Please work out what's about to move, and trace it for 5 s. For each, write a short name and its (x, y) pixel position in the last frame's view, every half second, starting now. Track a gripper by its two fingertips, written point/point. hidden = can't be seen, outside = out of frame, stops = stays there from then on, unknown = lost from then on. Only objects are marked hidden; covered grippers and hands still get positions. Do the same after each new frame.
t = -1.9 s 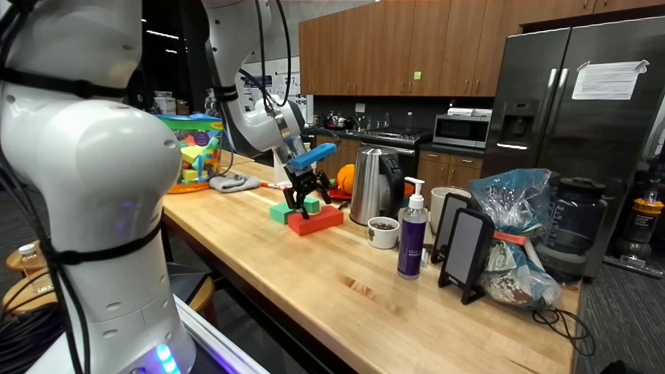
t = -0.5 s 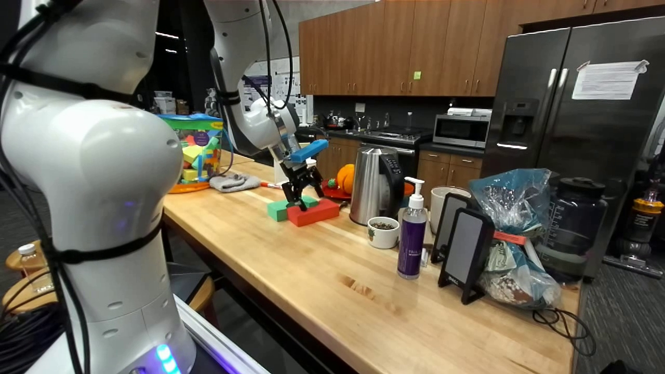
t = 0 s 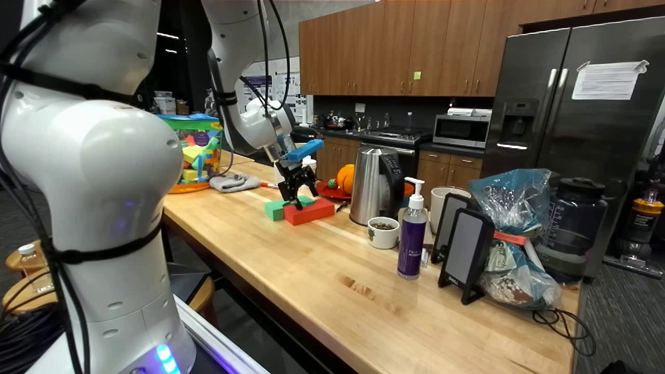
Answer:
gripper: (316, 197)/(302, 209) (316, 196)/(302, 209) (315, 196)/(301, 209) (314, 195)/(301, 208) (314, 187)/(299, 202) (310, 182)/(295, 198) (293, 180)/(279, 196) (293, 179)/(277, 196) (300, 186)/(283, 201) stops

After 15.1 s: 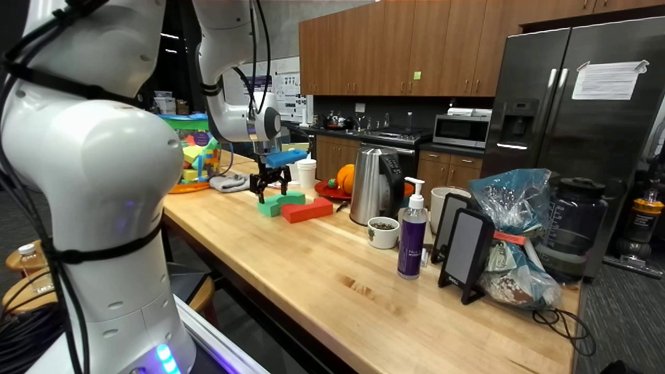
gripper: (283, 195)/(264, 203) (280, 190)/(261, 199) (278, 169)/(257, 179) (295, 163)/(271, 173) (308, 173)/(283, 182) (315, 185)/(289, 193) (315, 191)/(289, 199) (313, 192)/(288, 201) (315, 192)/(291, 201) (318, 195)/(294, 204) (319, 199)/(296, 207)

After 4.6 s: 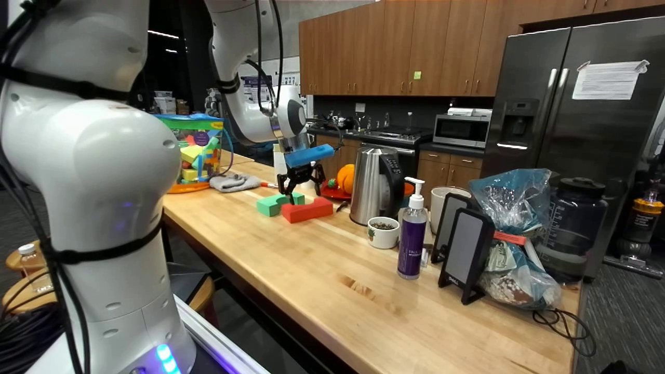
red foam block: (308, 211) (308, 211) (308, 211) (308, 211) (308, 211) (305, 212) (302, 212) (298, 212) stops
gripper: (318, 196)/(294, 204) (320, 199)/(296, 207) (321, 200)/(297, 208) (320, 201)/(297, 208) (318, 202)/(296, 208) (317, 203)/(295, 208) (314, 204)/(292, 210) (309, 204)/(289, 211) (304, 201)/(286, 210) stops

